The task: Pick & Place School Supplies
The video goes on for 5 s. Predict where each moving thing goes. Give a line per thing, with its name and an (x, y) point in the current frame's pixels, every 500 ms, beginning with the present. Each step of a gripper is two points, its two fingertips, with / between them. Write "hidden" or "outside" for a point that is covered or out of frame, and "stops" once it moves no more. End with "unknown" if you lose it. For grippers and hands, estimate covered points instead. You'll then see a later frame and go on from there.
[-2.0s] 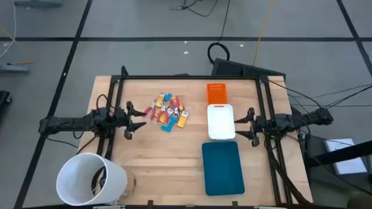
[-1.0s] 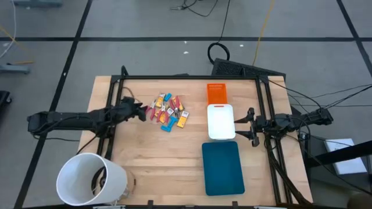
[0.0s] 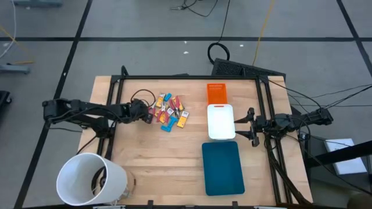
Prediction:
pink-handled pliers: (151, 110) (151, 110) (151, 110) (155, 101) (170, 108) (175, 117) (193, 124) (206, 127) stops
robot's left gripper: (141, 111)/(148, 114) (145, 112)/(148, 113) (145, 110)/(147, 111) (150, 100)/(152, 101) (168, 103)/(168, 105) (173, 112)/(173, 114) (190, 119)/(190, 121) (203, 122)/(203, 123) stops
robot's right gripper: (235, 131)/(234, 122) (235, 131)/(234, 122) (235, 131)/(234, 122) (235, 131)/(234, 122) (235, 131)/(234, 122) (235, 131)/(234, 122) (238, 127)/(237, 119) (238, 118)/(238, 111) (226, 123)/(228, 115) (211, 129)/(214, 117) (211, 130)/(214, 120)

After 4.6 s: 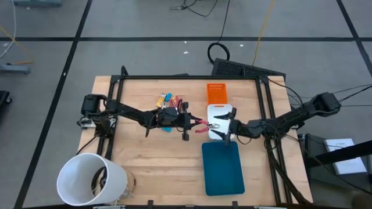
pink-handled pliers: (206, 126) (206, 127) (206, 127) (206, 128) (206, 134) (211, 147) (219, 163) (220, 163) stops
robot's left gripper: (202, 120)/(202, 122) (202, 119)/(202, 122) (202, 119)/(202, 122) (202, 119)/(202, 124) (201, 120)/(201, 131) (193, 117)/(194, 129) (192, 116)/(193, 127) (192, 116)/(193, 127) (191, 116)/(192, 128) (178, 113)/(183, 122) (158, 109)/(166, 114)
robot's right gripper: (211, 129)/(214, 117) (212, 130)/(214, 120) (212, 128)/(213, 123) (212, 130)/(212, 126) (212, 132)/(213, 128) (220, 148)/(219, 144) (222, 161)/(221, 157) (221, 163)/(219, 157) (218, 157)/(216, 150) (221, 126)/(221, 118) (219, 126)/(219, 118)

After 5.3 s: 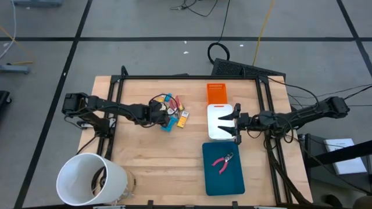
pink-handled pliers: (163, 114) (163, 114) (163, 114) (163, 114) (163, 114) (162, 114) (162, 113) (158, 111) (152, 107) (157, 108) (169, 116)
robot's left gripper: (155, 111)/(163, 115) (154, 112)/(163, 116) (157, 114)/(165, 118) (157, 115)/(164, 119) (159, 116)/(161, 118) (158, 116)/(160, 117) (157, 115)/(158, 117) (155, 110)/(156, 111) (146, 107)/(148, 108) (152, 109)/(153, 110) (168, 114)/(168, 116)

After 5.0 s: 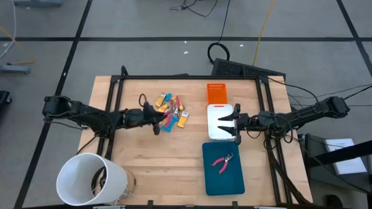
pink-handled pliers: (169, 116) (176, 128) (189, 135) (193, 136) (194, 136) (194, 136) (194, 136) (194, 136) (201, 144) (214, 158) (221, 162)
robot's left gripper: (168, 114)/(168, 116) (175, 125)/(175, 127) (190, 131)/(190, 134) (193, 132)/(193, 134) (192, 132)/(192, 134) (192, 132)/(192, 134) (192, 131)/(192, 135) (192, 126)/(192, 133) (190, 127)/(191, 138) (179, 123)/(181, 133) (172, 121)/(175, 130)
robot's right gripper: (218, 126)/(218, 120) (213, 128)/(213, 121) (207, 130)/(208, 121) (201, 137)/(201, 125) (197, 138)/(197, 127) (197, 136)/(197, 128) (197, 135)/(197, 131) (198, 136)/(197, 132) (205, 139)/(204, 135) (222, 166)/(220, 162) (225, 162)/(224, 157)

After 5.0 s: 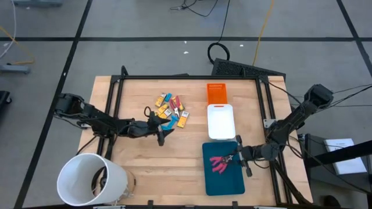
robot's left gripper: (172, 121)/(175, 130) (172, 121)/(175, 130) (172, 121)/(175, 130) (172, 122)/(175, 130) (172, 122)/(175, 131) (172, 122)/(175, 131) (172, 119)/(176, 127) (171, 105)/(176, 111) (173, 98)/(179, 102) stops
robot's right gripper: (225, 162)/(224, 157) (222, 159)/(221, 155) (219, 157)/(218, 152) (219, 157)/(218, 152) (219, 156)/(218, 151) (218, 157)/(217, 148) (223, 150)/(222, 141) (225, 125)/(227, 116) (218, 115)/(220, 107) (215, 118)/(216, 110) (215, 118)/(216, 110)

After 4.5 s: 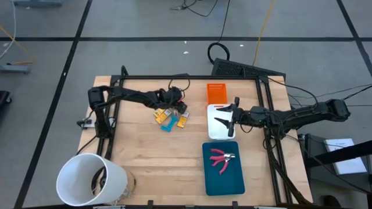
pink-handled long-nose pliers: (176, 106) (176, 106) (176, 106) (176, 106) (179, 105) (180, 103) (179, 106) (178, 118) (179, 117) (186, 118) (193, 118)
robot's left gripper: (177, 98)/(184, 103) (174, 100)/(181, 104) (176, 99)/(182, 103) (179, 100)/(181, 102) (185, 100)/(187, 101) (188, 101)/(189, 103) (183, 107)/(183, 109) (180, 124)/(179, 126) (182, 119)/(182, 122) (187, 123)/(187, 125) (196, 123)/(196, 125)
robot's right gripper: (215, 118)/(216, 110) (215, 118)/(216, 110) (215, 118)/(216, 110) (215, 118)/(216, 110) (215, 118)/(217, 110) (215, 118)/(217, 111) (215, 118)/(217, 111) (206, 119)/(208, 112) (194, 125)/(195, 118) (185, 130)/(186, 119) (186, 130)/(186, 120)

